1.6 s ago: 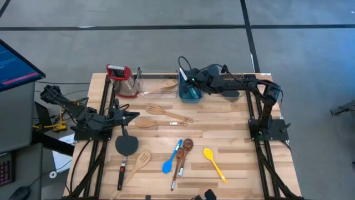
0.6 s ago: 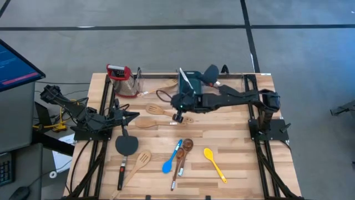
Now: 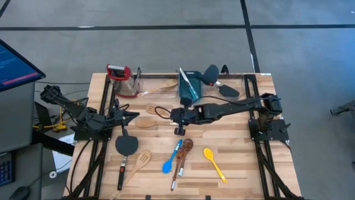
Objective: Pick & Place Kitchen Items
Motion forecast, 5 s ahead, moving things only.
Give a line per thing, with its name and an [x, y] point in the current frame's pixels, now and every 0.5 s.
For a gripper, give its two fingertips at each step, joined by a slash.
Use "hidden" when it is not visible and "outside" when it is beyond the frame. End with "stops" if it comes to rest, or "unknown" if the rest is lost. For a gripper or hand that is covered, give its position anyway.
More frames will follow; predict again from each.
robot's left gripper: [140, 113]/[140, 113] [140, 113]/[140, 113] [140, 113]/[140, 113] [140, 113]/[140, 113] [140, 113]/[140, 113] [140, 113]/[140, 113] [140, 113]/[140, 113] [140, 113]/[140, 113] [138, 108]/[138, 108] [137, 100]/[137, 101] [138, 98]/[138, 98]
robot's right gripper: [173, 116]/[173, 116] [176, 123]/[176, 123] [180, 136]/[180, 136] [182, 138]/[182, 138] [185, 133]/[185, 133] [194, 134]/[194, 134] [207, 140]/[207, 140] [210, 146]/[210, 146] [215, 157]/[215, 157] [211, 164]/[211, 164] [218, 169]/[218, 169]

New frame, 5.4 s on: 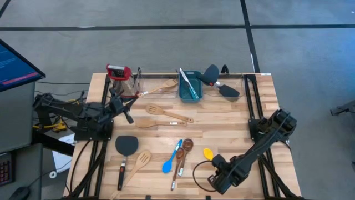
yellow plastic spoon: [214, 164] [214, 164] [214, 164] [214, 164] [214, 163] [213, 158] [207, 140] [199, 122] [192, 111] [191, 105] [185, 104]
robot's left gripper: [138, 96]/[138, 96] [138, 94]/[138, 94] [138, 94]/[138, 94] [138, 93]/[138, 94] [138, 93]/[138, 94] [138, 93]/[138, 94] [140, 95]/[140, 95] [143, 98]/[143, 98] [156, 114]/[156, 114] [166, 114]/[167, 115] [170, 108]/[172, 115]
robot's right gripper: [220, 173]/[220, 173] [216, 166]/[218, 164] [215, 172]/[221, 168] [219, 169]/[222, 168] [220, 169]/[221, 168] [215, 164]/[216, 163] [210, 144]/[211, 143] [199, 122]/[200, 121] [193, 111]/[194, 110] [193, 106]/[194, 105] [186, 105]/[187, 104]

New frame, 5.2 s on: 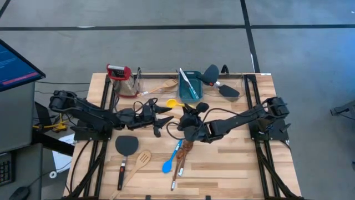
yellow plastic spoon: [181, 105] [180, 107] [178, 109] [178, 108] [178, 107] [178, 108] [174, 102] [166, 87] [162, 84] [158, 81] [155, 79]
robot's left gripper: [172, 109]/[174, 116] [172, 107]/[175, 113] [173, 104]/[176, 112] [174, 102]/[176, 108] [174, 105]/[175, 105] [175, 105]/[175, 105] [174, 101]/[174, 101] [166, 87]/[166, 87] [148, 81]/[148, 81] [149, 78]/[149, 78] [155, 77]/[156, 77]
robot's right gripper: [184, 105]/[185, 104] [183, 107]/[184, 106] [180, 109]/[181, 108] [180, 109]/[181, 108] [180, 108]/[181, 107] [180, 109]/[181, 107] [180, 113]/[184, 106] [190, 107]/[194, 101] [193, 105]/[197, 100] [193, 99]/[198, 95] [193, 100]/[197, 96]

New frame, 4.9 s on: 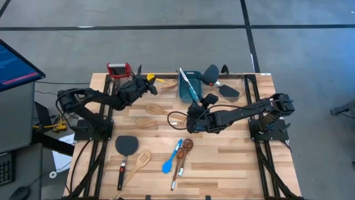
robot's left gripper: [155, 77]/[155, 77] [155, 78]/[156, 78] [157, 78]/[159, 79] [165, 88]/[165, 88] [163, 115]/[163, 115] [158, 130]/[158, 131] [154, 138]/[154, 138] [155, 139]/[155, 139] [157, 130]/[157, 130] [148, 125]/[148, 125] [141, 120]/[141, 120]
robot's right gripper: [194, 99]/[198, 95] [193, 100]/[196, 96] [193, 101]/[197, 96] [193, 102]/[195, 99] [189, 114]/[189, 113] [188, 124]/[188, 124] [187, 126]/[187, 126] [181, 132]/[181, 132] [178, 128]/[178, 128] [181, 124]/[181, 124] [181, 124]/[181, 124]

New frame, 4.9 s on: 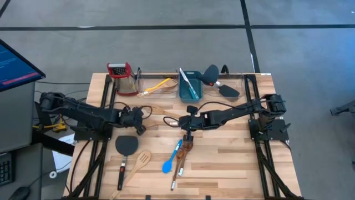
robot's right gripper: [181, 124]/[181, 124] [181, 124]/[181, 124] [181, 124]/[181, 124] [179, 125]/[179, 124] [176, 127]/[177, 121] [174, 128]/[174, 121] [175, 123]/[177, 116] [176, 127]/[177, 118] [178, 127]/[178, 119] [177, 129]/[178, 122] [176, 126]/[177, 121]

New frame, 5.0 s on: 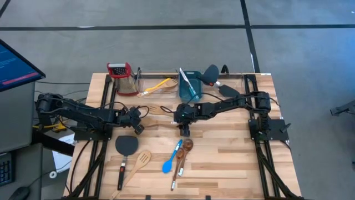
solid light wooden spoon: [159, 122] [159, 121] [159, 121] [162, 112] [166, 100] [168, 88] [166, 80] [163, 81] [161, 84] stops
robot's left gripper: [139, 122]/[139, 122] [139, 121]/[139, 121] [144, 116]/[144, 116] [143, 112]/[143, 112] [143, 108]/[143, 108] [143, 107]/[143, 107] [144, 108]/[144, 108] stops
robot's right gripper: [176, 126]/[177, 121] [176, 125]/[177, 122] [176, 125]/[177, 122] [179, 123]/[179, 120] [187, 111]/[188, 108] [183, 92]/[184, 89] [179, 84]/[180, 81] [176, 85]/[177, 82] [176, 88]/[177, 82] [184, 89]/[185, 85] [181, 98]/[181, 98]

